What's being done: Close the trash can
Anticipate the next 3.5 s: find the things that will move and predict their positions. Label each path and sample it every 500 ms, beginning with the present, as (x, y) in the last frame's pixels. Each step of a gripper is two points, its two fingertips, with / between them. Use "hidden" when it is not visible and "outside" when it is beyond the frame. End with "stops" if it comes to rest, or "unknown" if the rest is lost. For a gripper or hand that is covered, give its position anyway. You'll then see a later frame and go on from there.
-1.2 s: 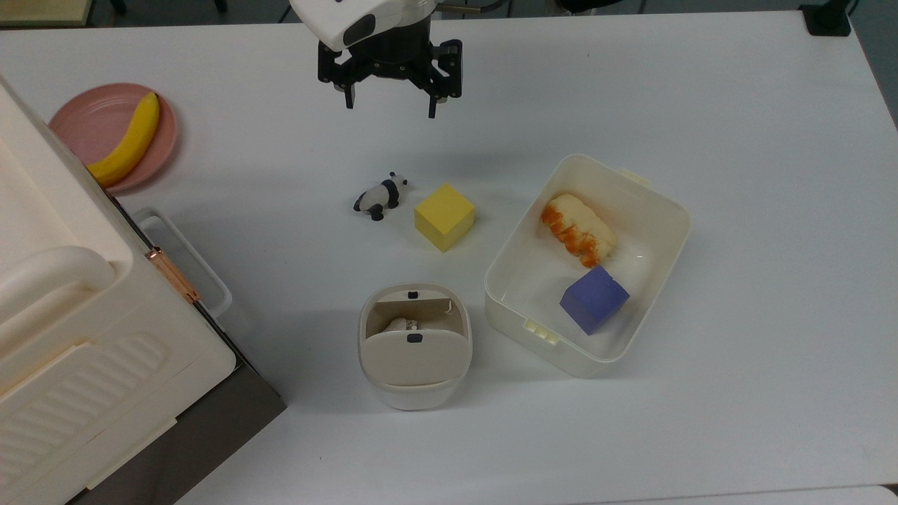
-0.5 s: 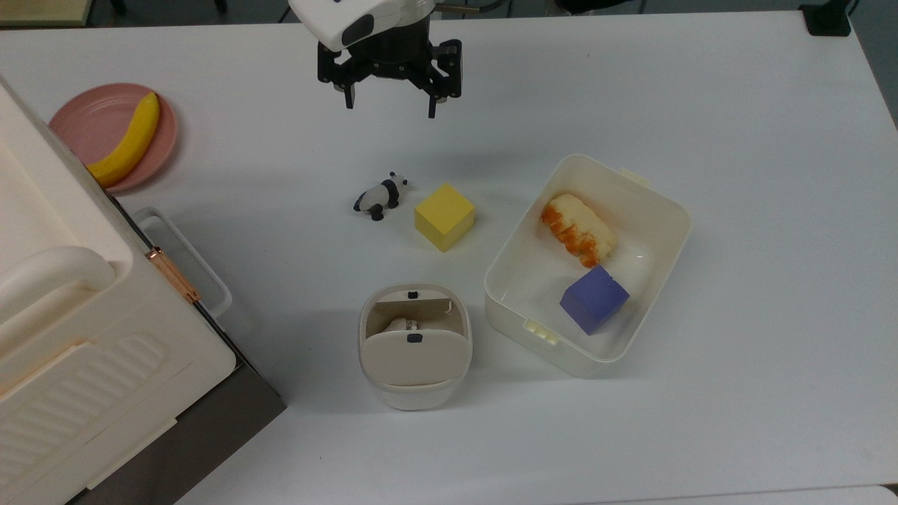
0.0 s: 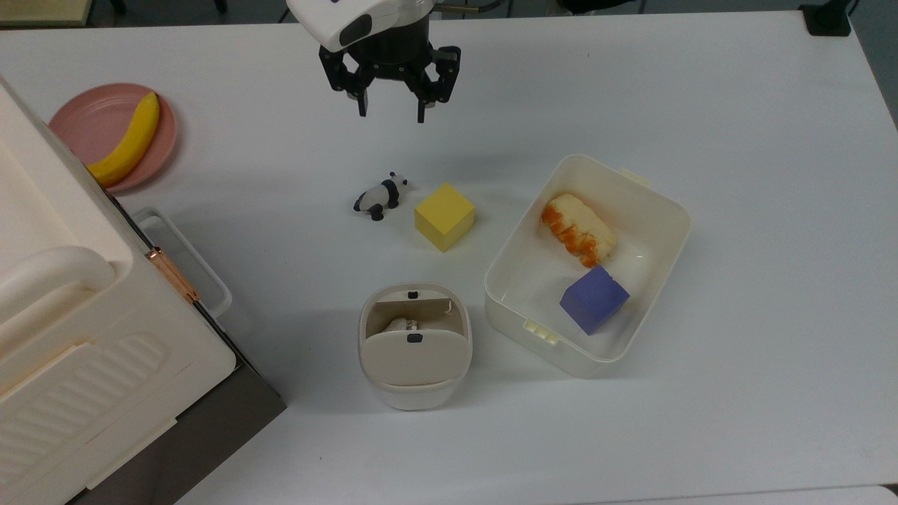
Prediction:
white trash can lid: (415, 358) (415, 358) (415, 358) (415, 356) (415, 348) (414, 335) stops
gripper: (367, 113)/(419, 119) (400, 178)/(401, 178) (406, 303)/(407, 303) (401, 338)/(401, 338) (389, 337)/(390, 337) (405, 300)/(406, 300) (407, 299)/(407, 299) (388, 208)/(416, 208)

